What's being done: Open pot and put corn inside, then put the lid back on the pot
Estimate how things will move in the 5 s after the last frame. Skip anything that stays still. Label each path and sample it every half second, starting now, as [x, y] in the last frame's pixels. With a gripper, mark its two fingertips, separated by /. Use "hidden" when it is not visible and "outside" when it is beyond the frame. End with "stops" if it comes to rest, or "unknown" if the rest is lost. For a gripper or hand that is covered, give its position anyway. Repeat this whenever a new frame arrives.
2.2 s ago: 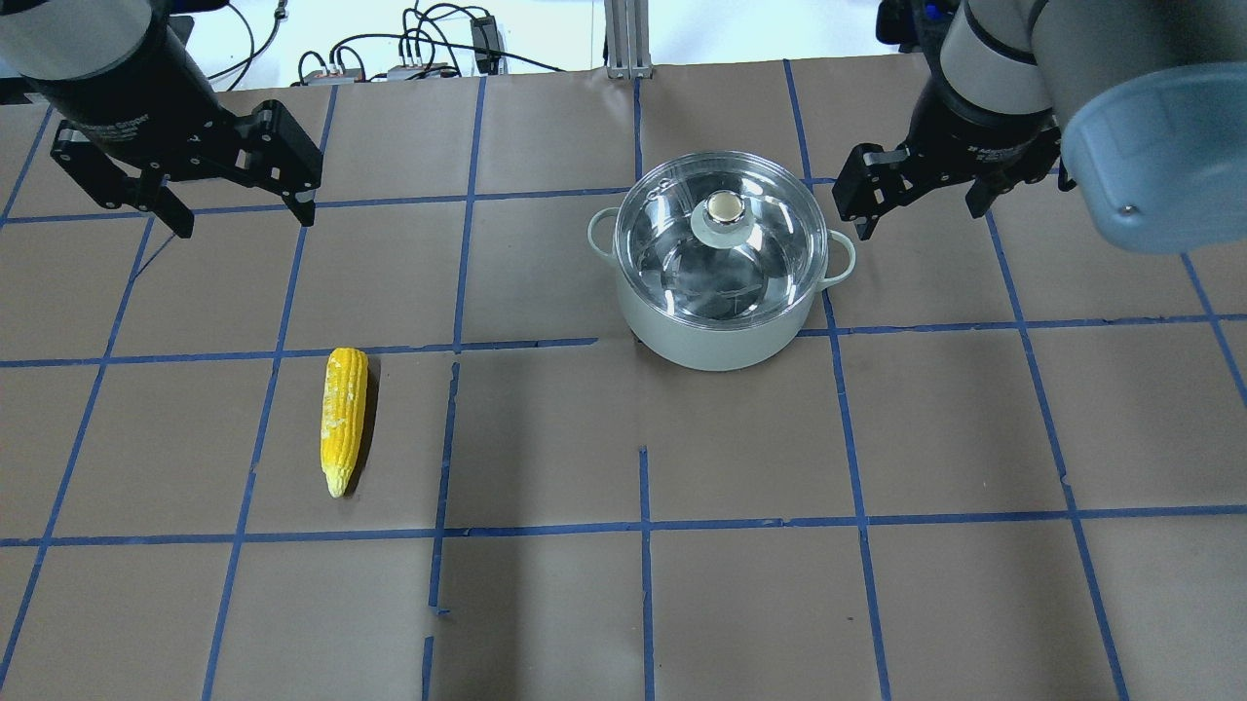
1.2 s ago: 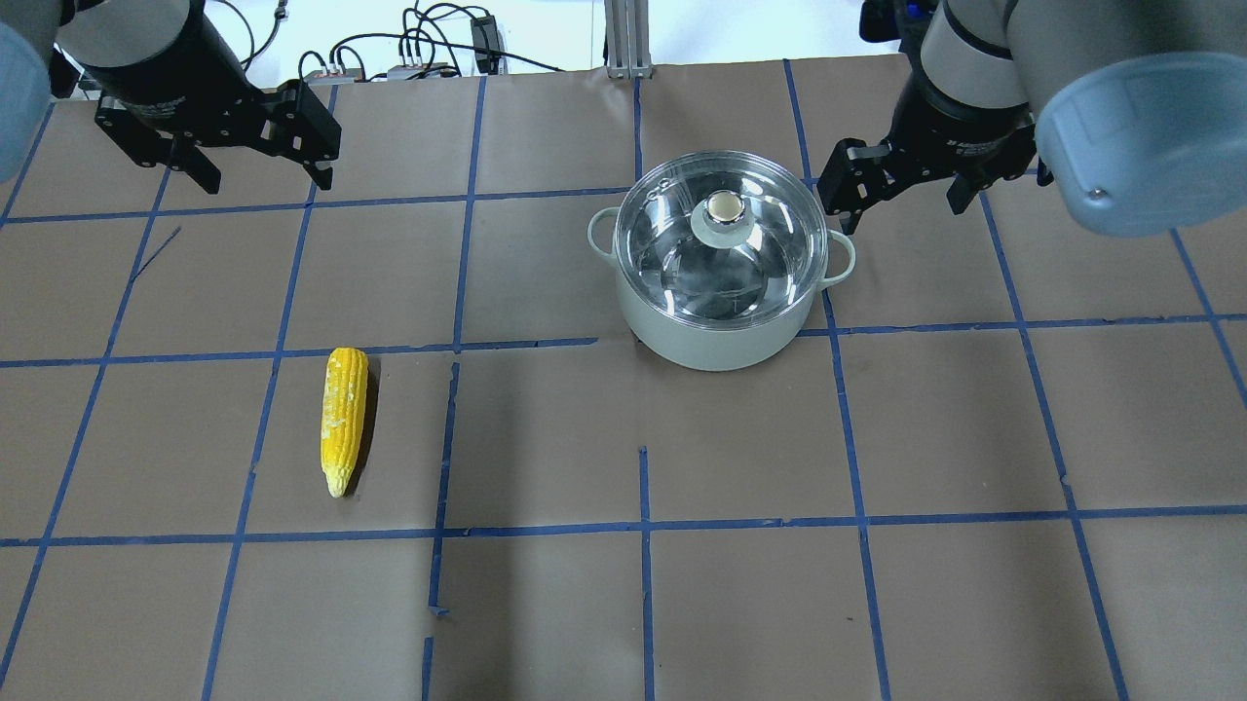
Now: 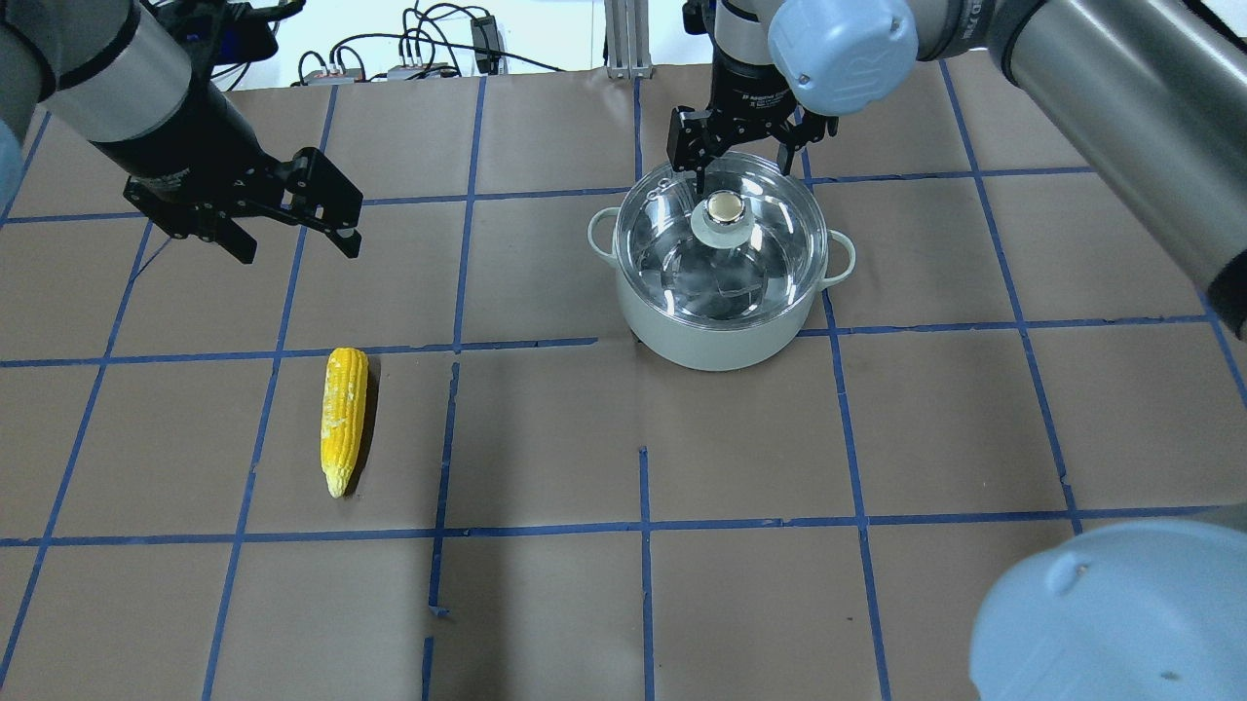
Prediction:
glass pot lid: [721, 238] [721, 238] [721, 238] [725, 236] [732, 232] [805, 180] [897, 185] [907, 205] [906, 214] [919, 230] [932, 247]
yellow corn cob: [345, 419] [345, 419] [345, 419] [345, 419] [345, 419] [343, 420] [339, 421] [337, 424] [337, 426] [409, 382] [484, 337]
robot's left gripper: [257, 252]/[353, 246] [263, 289]/[354, 285] [267, 296]/[348, 295] [285, 322]/[361, 321] [301, 346]/[375, 347] [328, 380]/[394, 380] [334, 378]/[396, 379] [332, 389]/[391, 392] [341, 392]/[369, 396] [387, 363]/[406, 363] [484, 297]/[504, 295]
robot's right gripper: [700, 188]/[778, 173] [694, 200]/[770, 185] [683, 212]/[754, 196] [690, 216]/[747, 202] [709, 206]/[749, 196] [779, 140]/[827, 128] [879, 141]/[931, 129] [886, 164]/[937, 153] [883, 172]/[935, 160] [888, 179]/[939, 167] [911, 207]/[961, 195]

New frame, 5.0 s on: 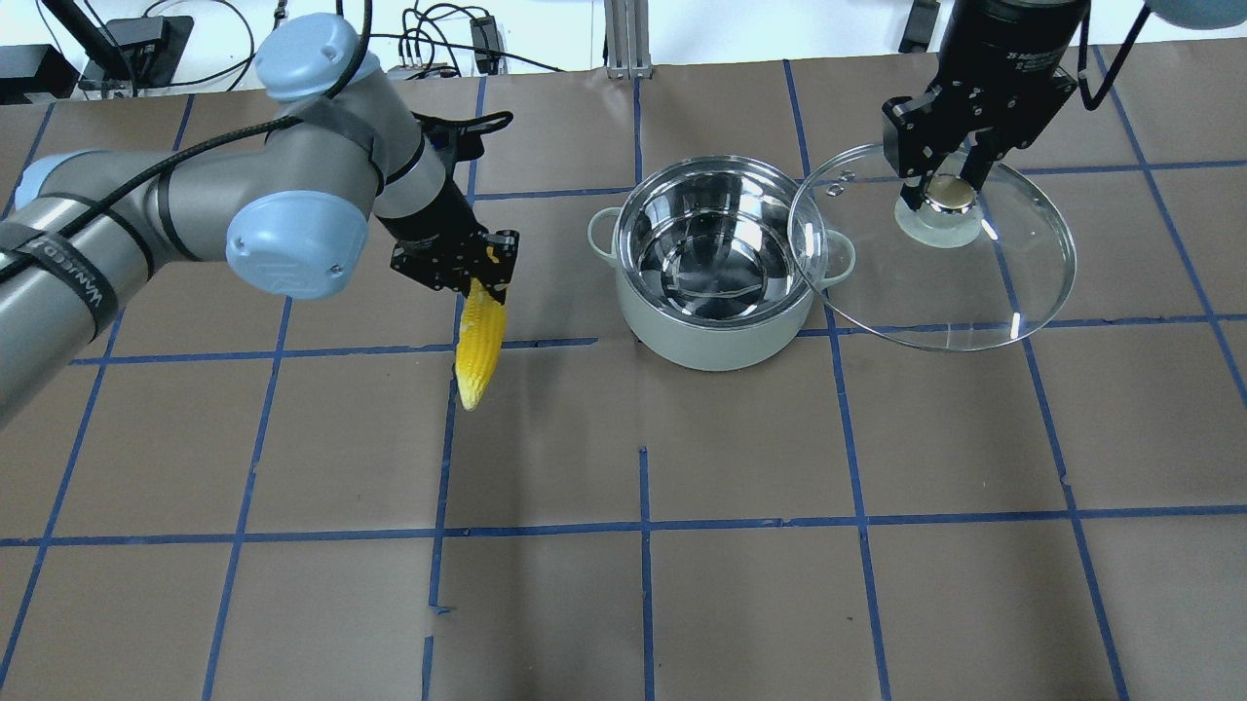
glass pot lid: [931, 245] [953, 270] [963, 276] [963, 276] [912, 253] [860, 228] [807, 203] [767, 215] [728, 231] stops
yellow corn cob: [479, 339] [576, 287] [650, 226] [673, 224] [681, 234] [689, 244] [697, 254] stops
robot's left gripper: [480, 299]/[500, 297] [573, 247]/[594, 241] [638, 190]/[658, 181] [661, 192]/[683, 183] [634, 201]/[697, 181] [565, 186]/[639, 169] [402, 217]/[484, 213] [297, 231]/[397, 238] [282, 203]/[387, 208] [240, 210]/[342, 216] [247, 231]/[344, 239]
robot's right gripper: [910, 205]/[959, 194] [930, 233]/[980, 221] [936, 236]/[987, 223] [936, 237]/[986, 224] [936, 237]/[986, 224] [912, 213]/[962, 200] [788, 167]/[835, 154] [707, 181]/[749, 168] [701, 199]/[741, 187] stops

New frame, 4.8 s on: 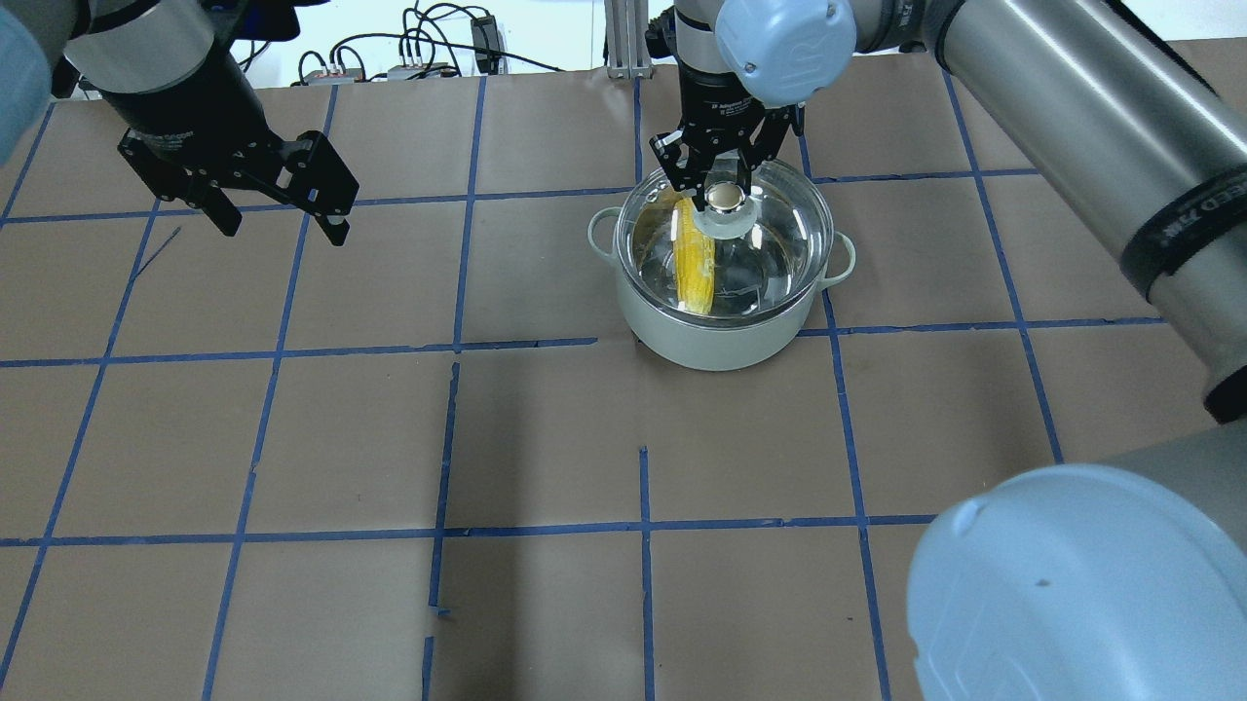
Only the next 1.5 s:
robot's right gripper: [700, 208]/[739, 195] [699, 205]/[738, 192] [697, 204]/[737, 191] [679, 195]/[753, 172]

